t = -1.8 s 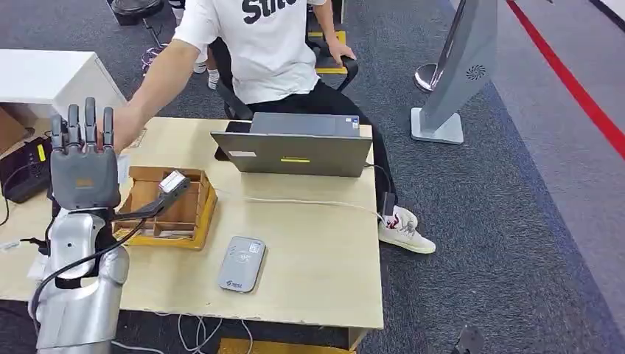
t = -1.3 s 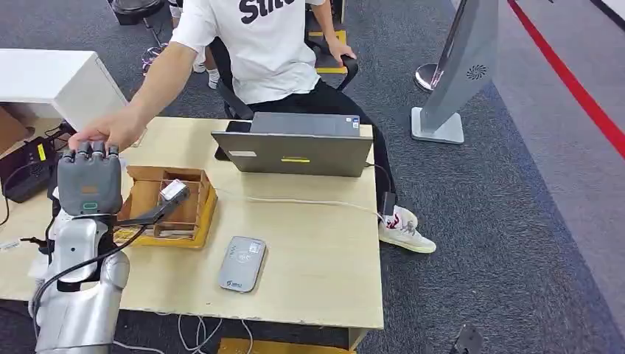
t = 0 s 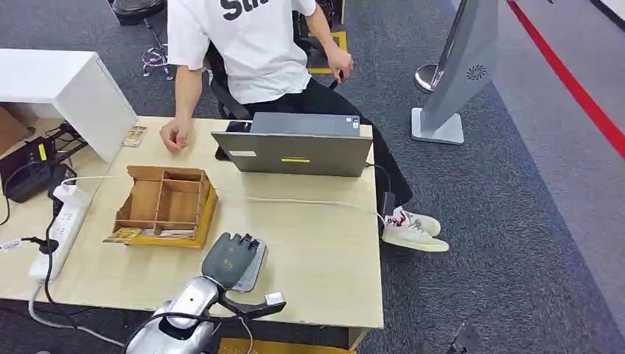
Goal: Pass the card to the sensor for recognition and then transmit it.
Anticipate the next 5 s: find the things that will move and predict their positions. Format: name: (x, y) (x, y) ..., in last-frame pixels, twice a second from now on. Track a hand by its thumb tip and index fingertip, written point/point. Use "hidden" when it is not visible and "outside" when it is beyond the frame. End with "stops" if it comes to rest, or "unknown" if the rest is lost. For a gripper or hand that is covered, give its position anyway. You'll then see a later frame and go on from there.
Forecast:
white ID card: hidden hidden (164, 171) (156, 166) hidden (192, 138) (195, 144) stops
left robot hand: (246, 256)/(256, 245) (219, 209)/(229, 197) (172, 181)/(177, 165) (152, 175)/(154, 156) (202, 223)/(219, 187) (220, 261)/(242, 223) (166, 261)/(182, 226) (150, 252)/(163, 216) (143, 241)/(150, 203) (145, 240)/(145, 200) (151, 237)/(153, 199)
human hand on the left: (183, 146)/(176, 152) (191, 146)/(178, 164) (171, 157)/(156, 159) (158, 156)/(142, 155) (185, 132)/(177, 142) (193, 127)/(183, 145) (188, 133)/(175, 145) stops
human hand on the right: (337, 78)/(346, 79) (337, 77)/(345, 79) (338, 75)/(345, 77) (338, 75)/(345, 77) (339, 77)/(346, 80) (345, 89)/(353, 94) (346, 91)/(353, 99) stops

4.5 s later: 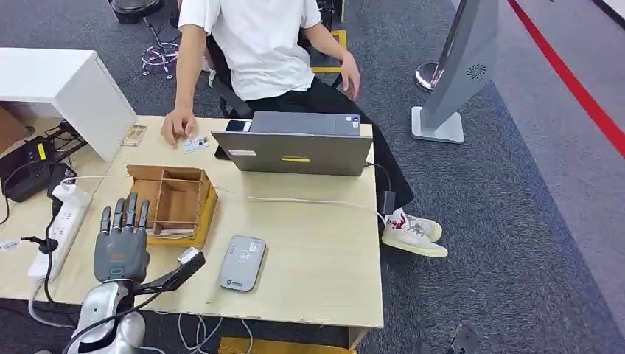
left robot hand: (145, 240)/(145, 200) (151, 237)/(153, 199) (157, 242)/(161, 206) (163, 253)/(168, 220) (164, 254)/(169, 221) (162, 249)/(167, 215) (164, 245)/(170, 211) (168, 243)/(175, 209) (169, 240)/(176, 207) (165, 237)/(174, 212) (152, 221)/(160, 202)
human hand on the left: (187, 134)/(176, 147) (187, 134)/(175, 147) (186, 134)/(174, 148) (186, 134)/(175, 148) (187, 134)/(176, 148) (187, 134)/(176, 149) (187, 134)/(176, 148) (191, 147)/(180, 159) (196, 163)/(185, 175) (197, 164)/(185, 174) (190, 164)/(174, 173)

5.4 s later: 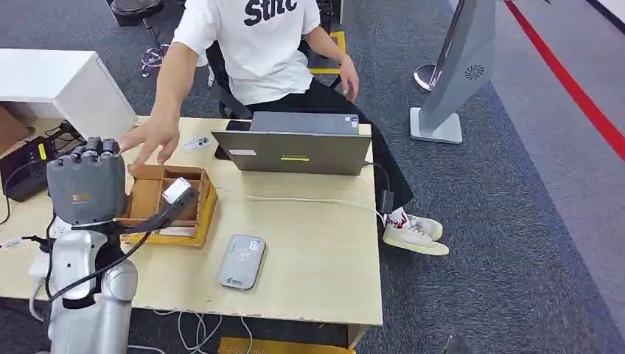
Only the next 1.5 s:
left robot hand: (109, 166)/(111, 144) (97, 158)/(96, 133) (110, 168)/(109, 147) (126, 182)/(127, 164)
right robot hand: (442, 353)/(452, 335) (440, 350)/(453, 324) (440, 349)/(453, 323) outside
human hand on the left: (161, 161)/(132, 169) (128, 143)/(106, 139) (142, 152)/(122, 156) (161, 156)/(134, 159)

